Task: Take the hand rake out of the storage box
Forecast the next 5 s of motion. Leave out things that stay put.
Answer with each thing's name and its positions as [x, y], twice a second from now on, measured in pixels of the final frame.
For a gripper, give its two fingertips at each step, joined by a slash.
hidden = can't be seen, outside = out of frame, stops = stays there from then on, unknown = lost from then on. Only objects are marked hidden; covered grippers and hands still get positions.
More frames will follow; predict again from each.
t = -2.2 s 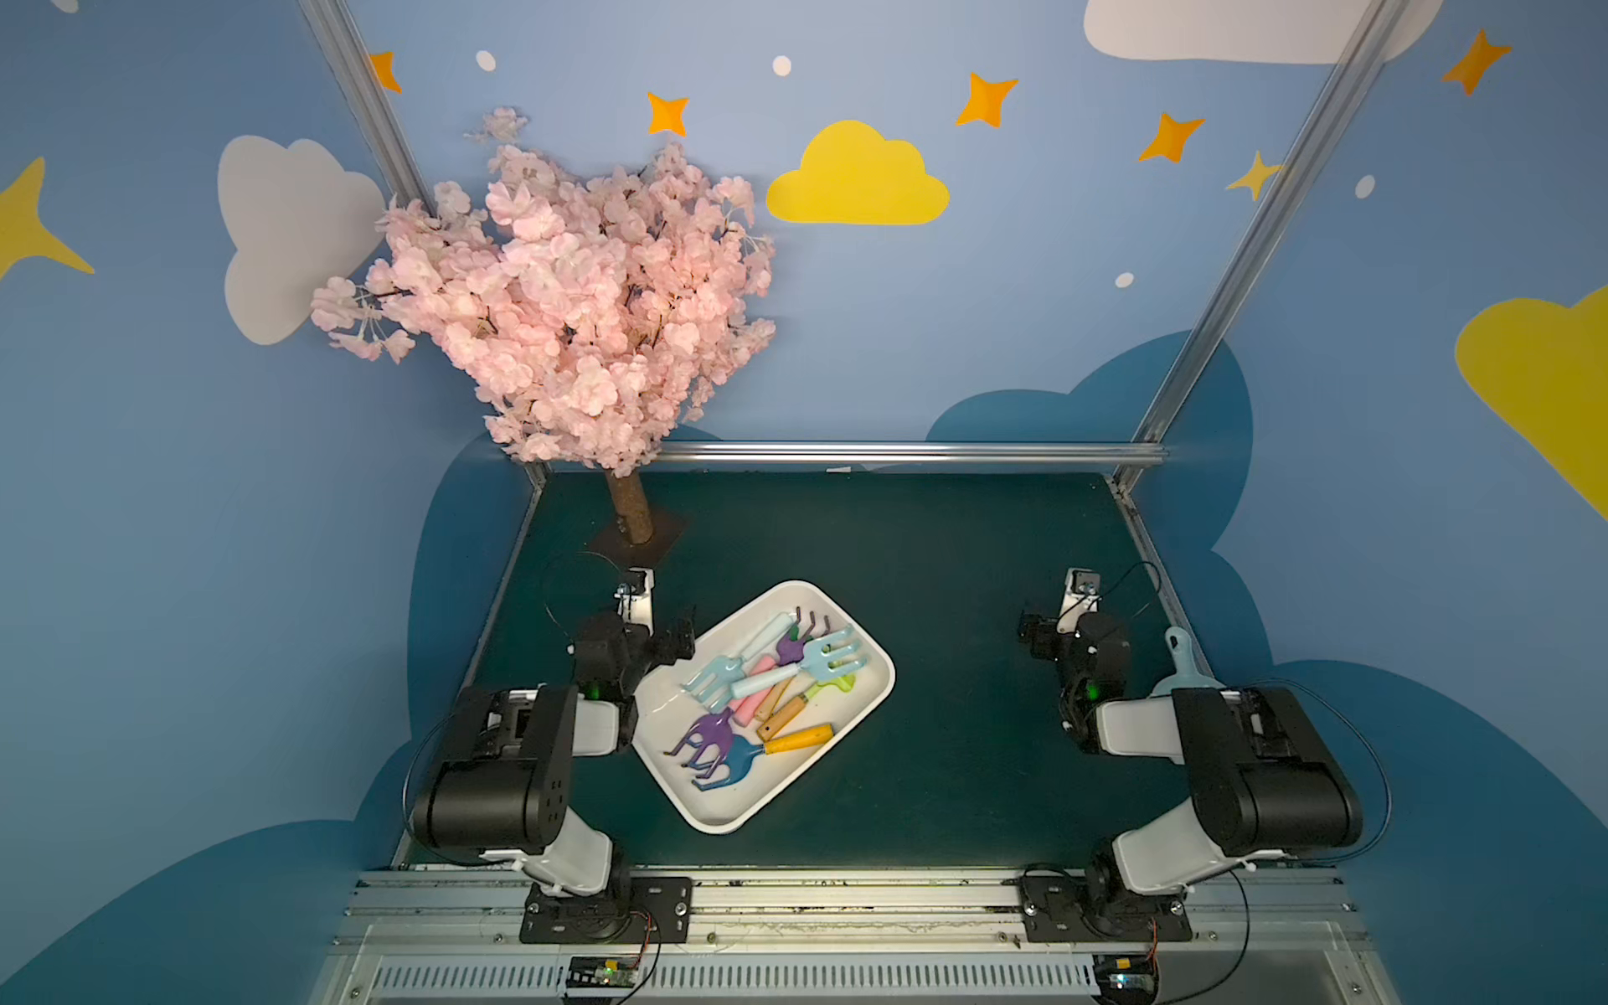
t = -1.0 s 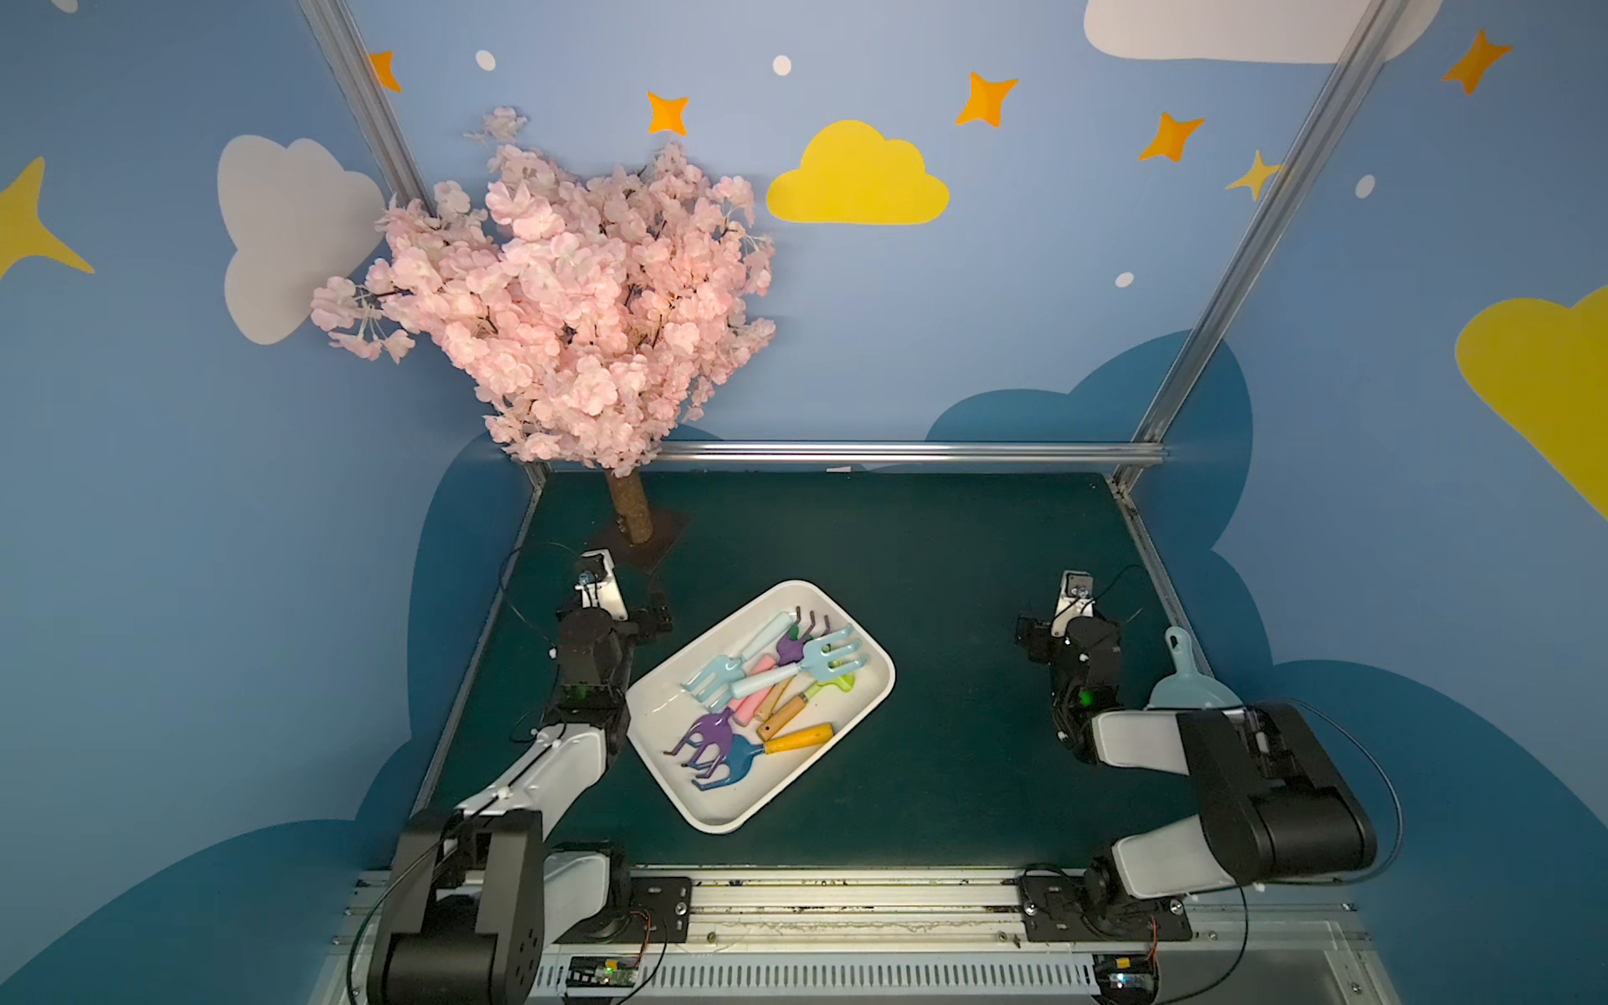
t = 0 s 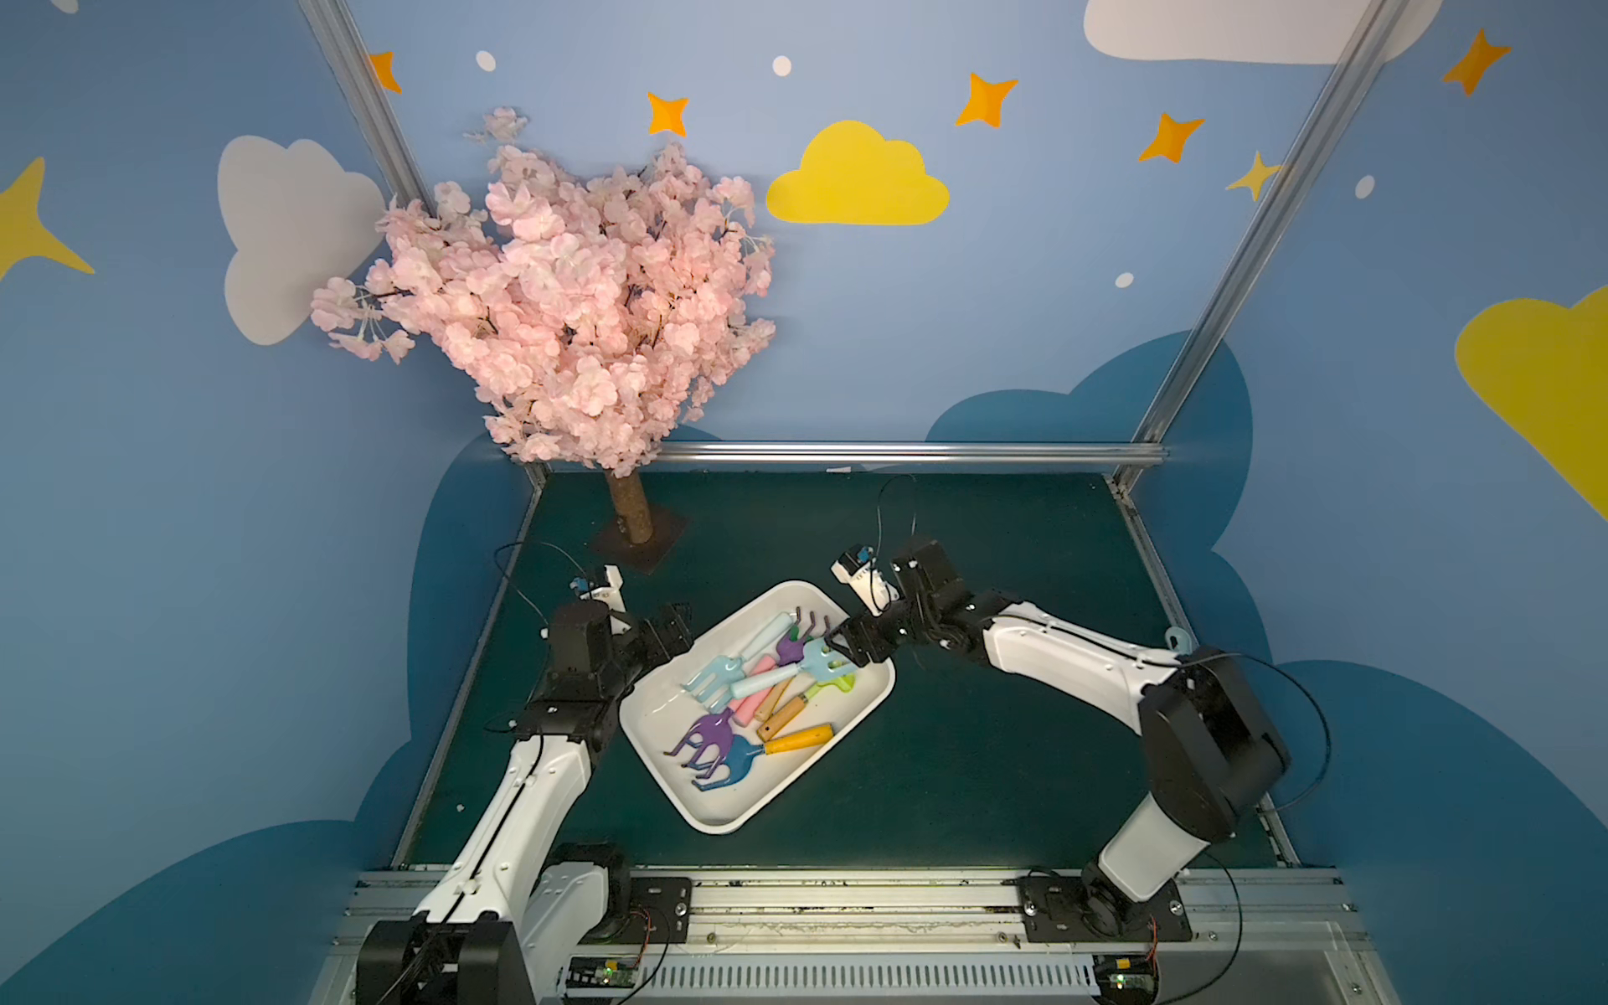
white storage box: [756, 703] [794, 666] [832, 628] [863, 587] [860, 556] [855, 538] [853, 526] stops
light blue fork with pale handle: [799, 668] [835, 641] [871, 614] [900, 583] [899, 555] [895, 540] [892, 527] stops
purple fork with pink handle: [779, 656] [816, 631] [852, 606] [882, 576] [879, 550] [877, 535] [875, 524] stops
lime rake with wooden handle: [807, 698] [838, 672] [869, 645] [895, 613] [890, 585] [884, 567] [881, 552] stops
green rake with wooden handle: [789, 683] [823, 655] [857, 626] [884, 594] [881, 566] [879, 550] [878, 538] stops
purple rake with pink handle: [719, 724] [754, 682] [789, 641] [817, 596] [818, 562] [815, 543] [813, 532] stops
light blue rake: [736, 661] [777, 628] [819, 596] [853, 560] [855, 533] [854, 517] [852, 506] stops
blue rake with yellow handle: [759, 751] [785, 712] [811, 672] [831, 628] [826, 594] [823, 574] [820, 560] stops
right gripper: [852, 661]/[834, 636] [884, 628]/[871, 603] [916, 594]/[908, 571] [943, 560]/[938, 538] [940, 539]/[937, 518] [934, 528]/[932, 508] [930, 517]/[927, 498] [930, 510]/[927, 491] [942, 510]/[940, 484] [933, 520]/[930, 493] [918, 533]/[915, 507]

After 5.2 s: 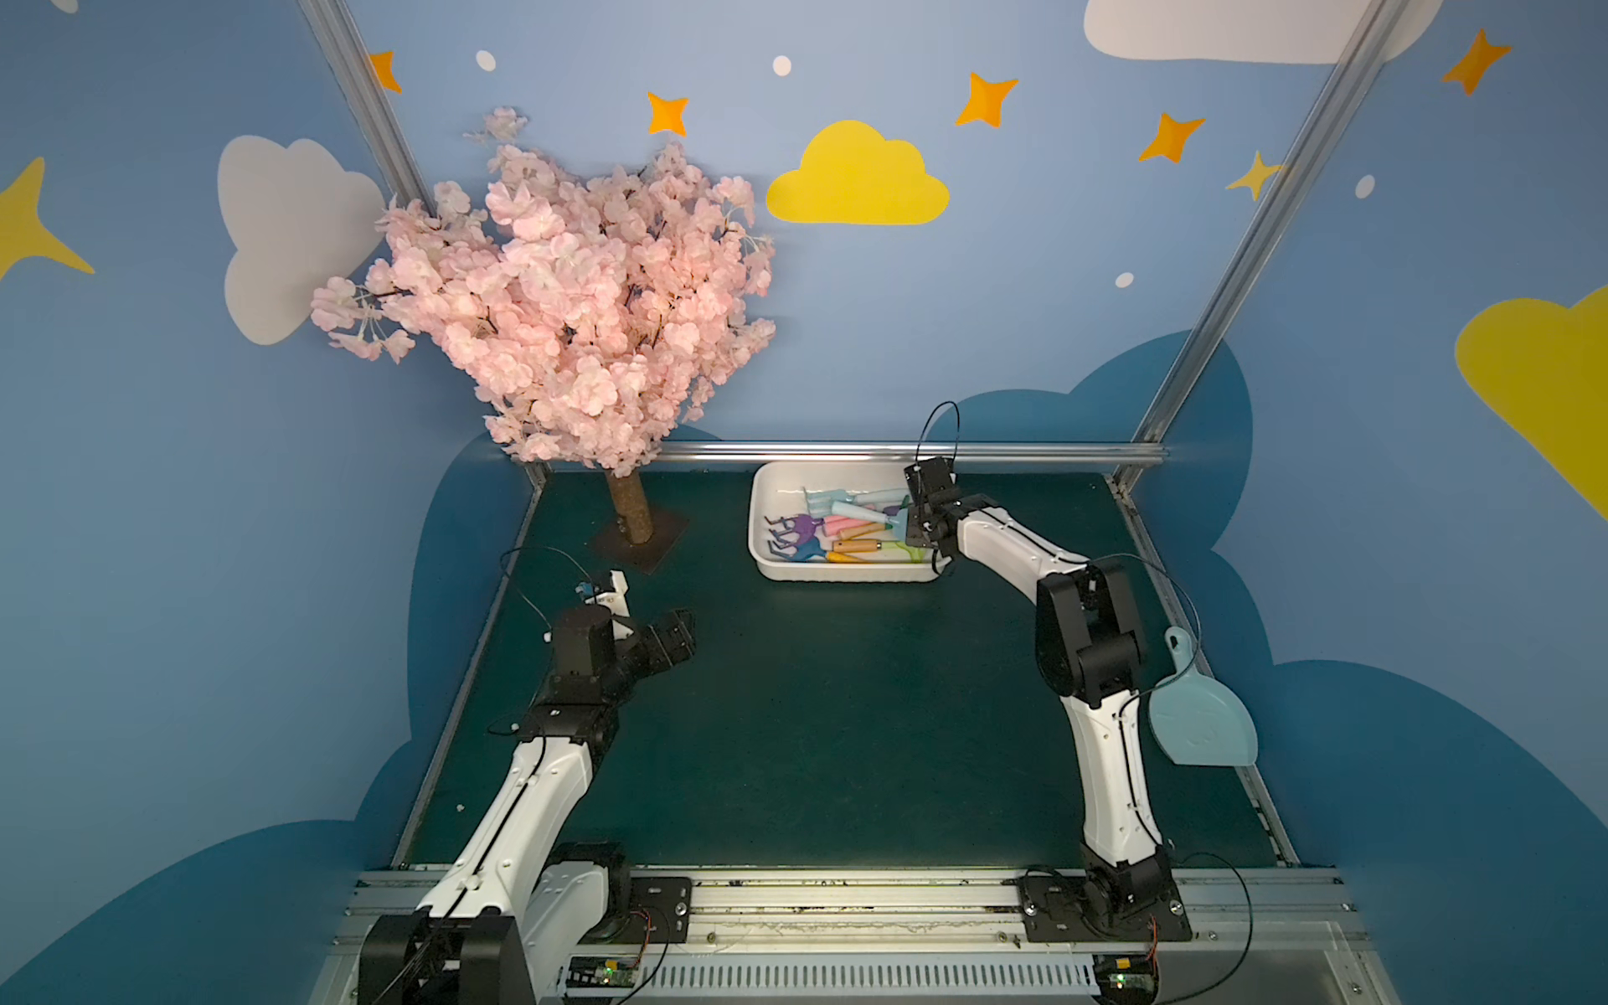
light blue fork with pale handle: [887, 520] [882, 513] [884, 515] [859, 658] [854, 664] [848, 670] [829, 667] [807, 663] [780, 652] [754, 640] [750, 637]
left gripper: [696, 648]/[686, 616] [699, 651]/[691, 618] [706, 648]/[701, 613] [759, 688]/[776, 646] [787, 704]/[804, 667] [816, 720]/[831, 689] [809, 714]/[825, 698] [794, 701]/[812, 703] [772, 688]/[793, 691] [751, 676]/[775, 678] [748, 686]/[764, 671]
right gripper: [912, 538]/[909, 513] [909, 528]/[907, 513] [932, 528]/[932, 508] [922, 646]/[912, 628] [915, 649]/[905, 629] [908, 653]/[898, 630] [952, 649]/[942, 624] [1008, 643]/[997, 616] [1004, 643]/[994, 616] [1001, 643]/[991, 616] [962, 599]/[955, 571]

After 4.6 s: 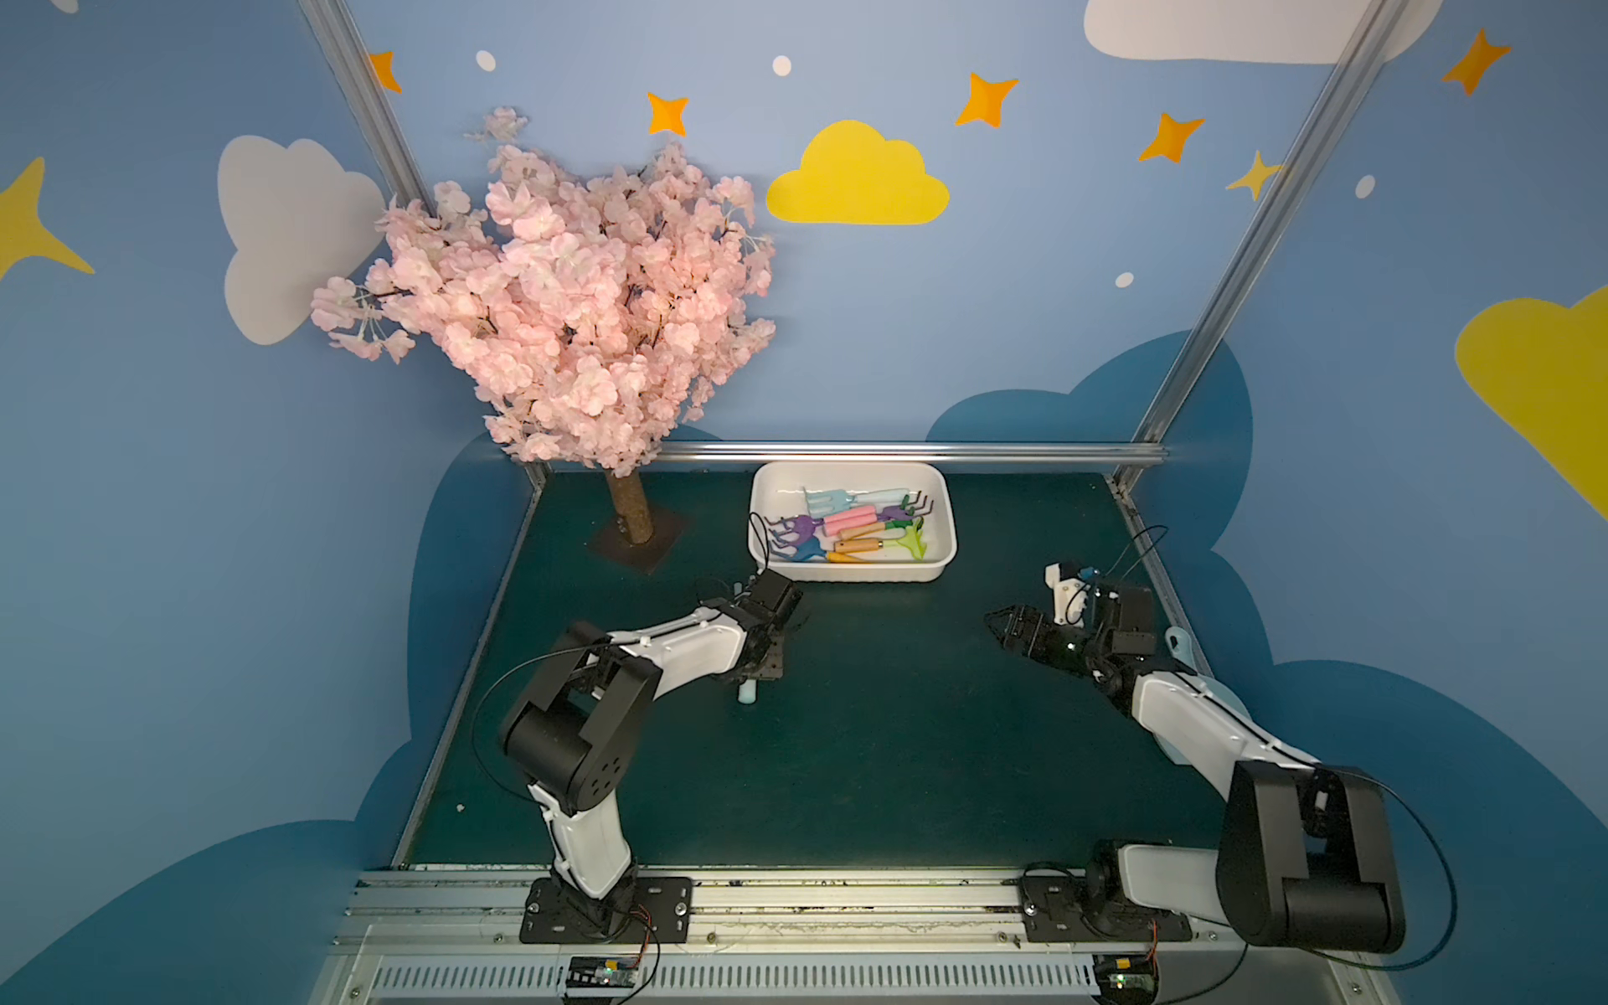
purple fork with pink handle: [874, 518] [874, 518] [874, 518] [874, 518] [874, 518] [874, 518] [872, 516] [868, 511] [871, 506] [872, 529] [859, 595]
left gripper: [746, 673]/[771, 676] [749, 689]/[762, 670] [753, 701]/[755, 666] [759, 702]/[759, 670] [762, 705]/[762, 674] [765, 706]/[765, 676] [766, 704]/[766, 674] [765, 699]/[765, 667] [764, 699]/[765, 662] [769, 709]/[775, 669] [783, 723]/[795, 684]
right gripper: [1000, 643]/[990, 616] [952, 587]/[947, 560] [913, 542]/[911, 514] [906, 535]/[904, 508] [904, 521]/[902, 499] [903, 514]/[901, 495] [902, 513]/[900, 496] [904, 511]/[903, 495] [913, 509]/[913, 492] [920, 534]/[918, 515] [914, 593]/[908, 572]

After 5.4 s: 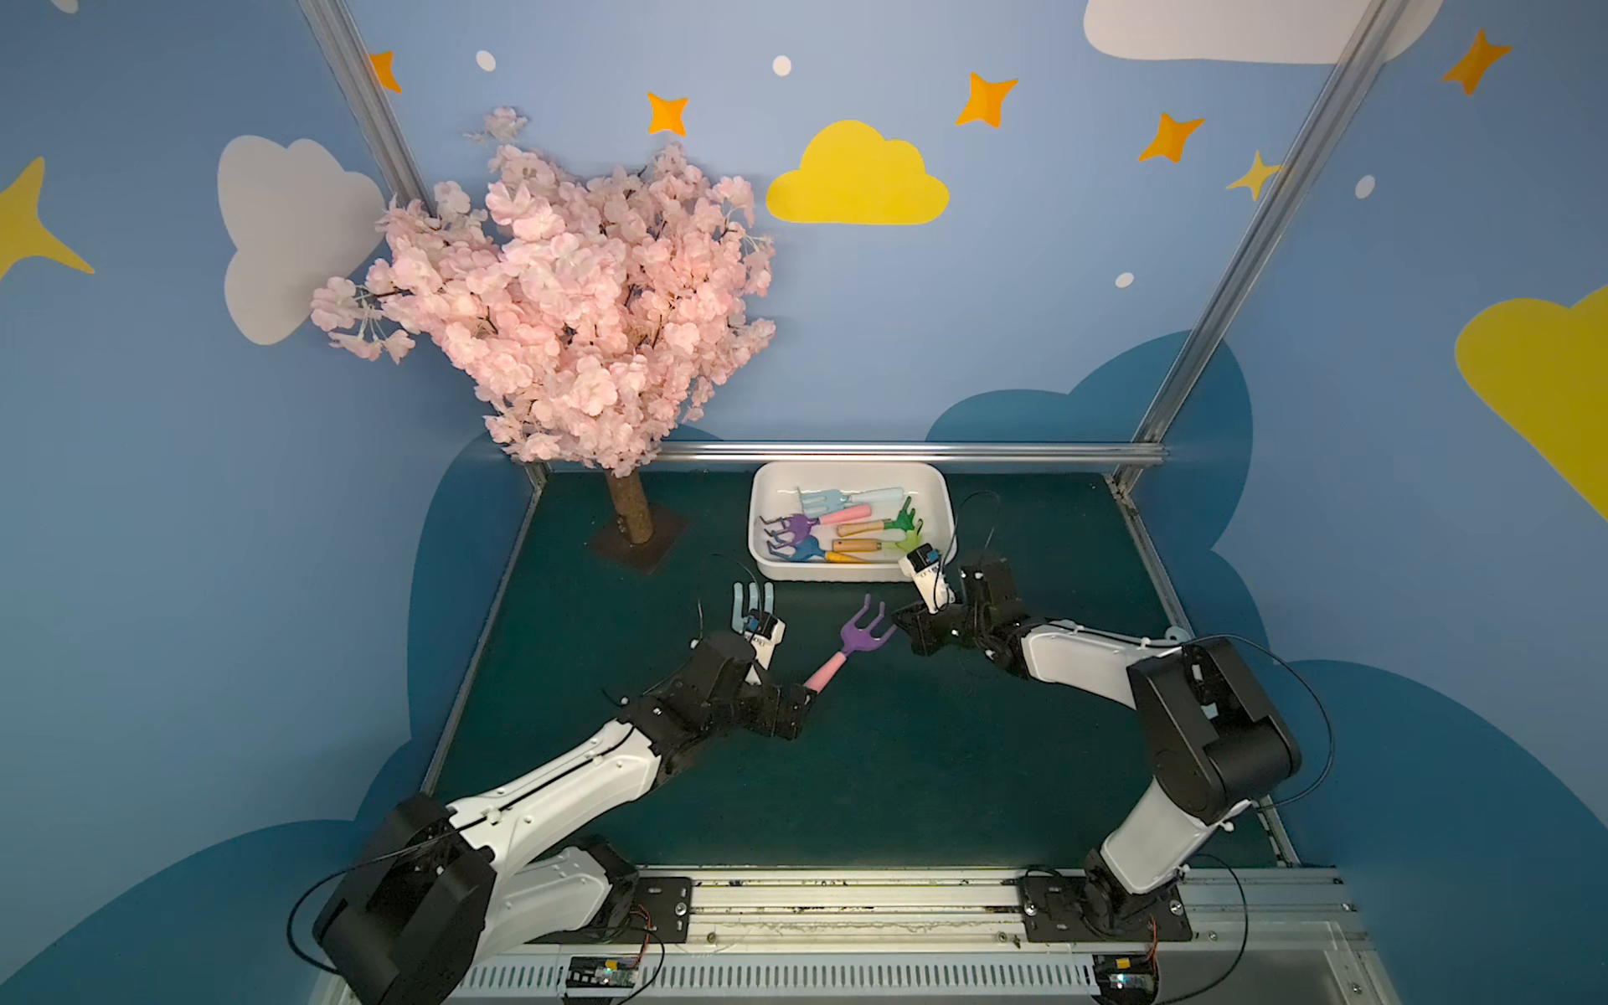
purple fork with pink handle: [849, 648] [842, 661] [844, 673] [842, 676] [824, 651] [814, 636] stops
left gripper: [794, 734]/[812, 696] [812, 721]/[827, 688] [827, 711]/[847, 696] [824, 709]/[844, 711] [813, 676]/[836, 678] [807, 656]/[832, 658] [804, 656]/[830, 658] [798, 656]/[834, 658] [784, 666]/[802, 648] [759, 682]/[761, 648] [750, 688]/[750, 651]
right gripper: [909, 641]/[900, 618] [895, 646]/[884, 623] [900, 656]/[887, 631] [955, 646]/[942, 616] [967, 641]/[955, 611] [975, 637]/[963, 607] [975, 636]/[965, 606] [976, 637]/[966, 607] [952, 600]/[939, 566] [919, 557]/[910, 525] [905, 537]/[902, 513]

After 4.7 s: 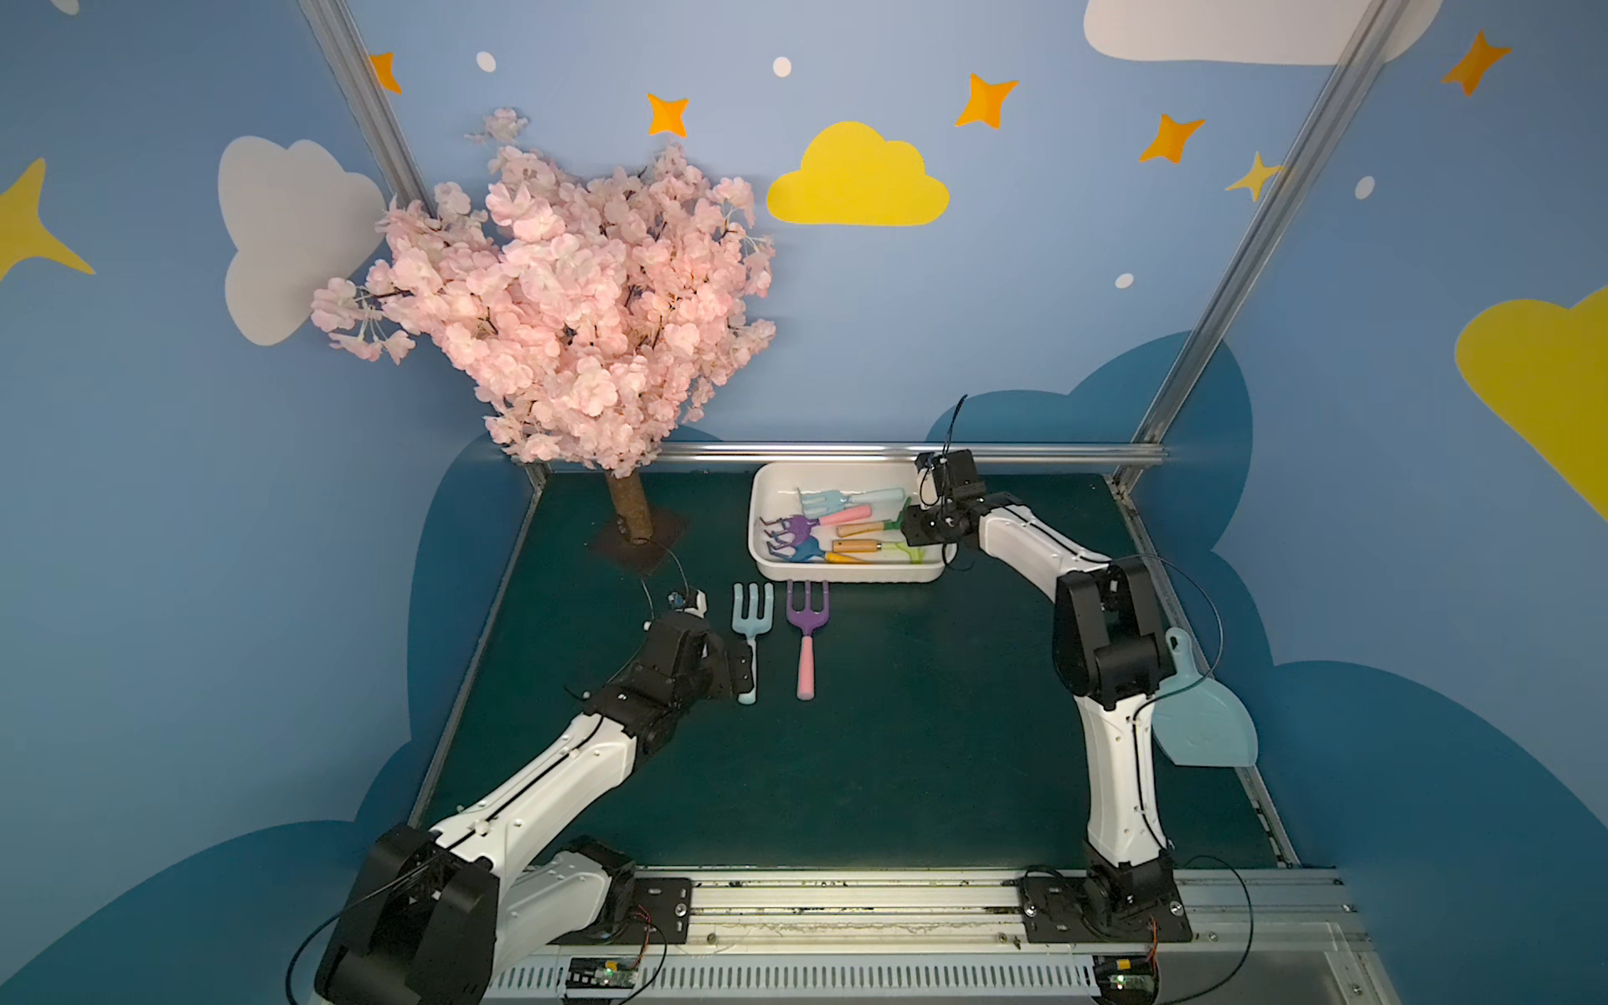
right gripper: [907, 543]/[902, 515] [903, 534]/[901, 513] [906, 527]/[904, 510] [934, 520]/[932, 501] [920, 517]/[918, 495] [905, 526]/[902, 502] [902, 538]/[900, 513] stops

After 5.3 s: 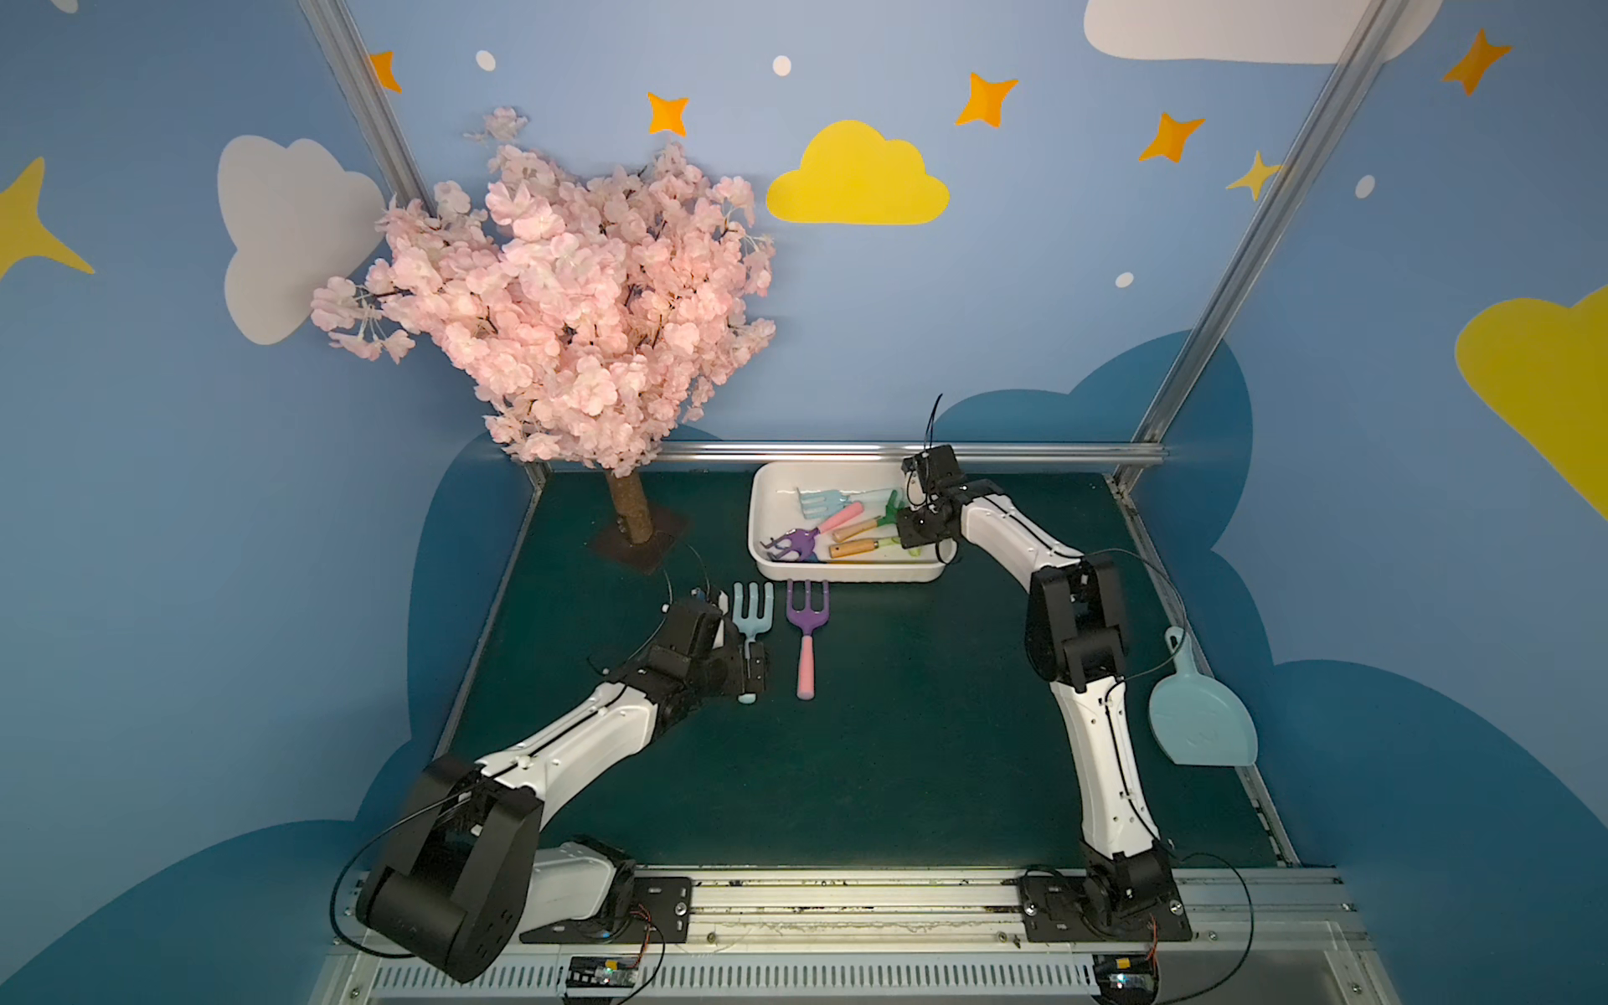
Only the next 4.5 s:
lime rake with wooden handle: [879, 543] [890, 557] [895, 641] [898, 657] [900, 663] [900, 665] [881, 657] [856, 639] stops
left gripper: [761, 688]/[764, 651] [763, 685]/[773, 644] [774, 701]/[791, 656] [815, 723]/[835, 684] [856, 726]/[878, 697] [879, 713]/[903, 700] [866, 687]/[891, 688] [851, 664]/[881, 666] [852, 660]/[888, 660] [854, 636]/[892, 638]
right gripper: [904, 545]/[900, 528] [930, 552]/[923, 535] [930, 626]/[920, 608] [926, 647]/[914, 630] [962, 651]/[952, 624] [1007, 646]/[999, 611] stops

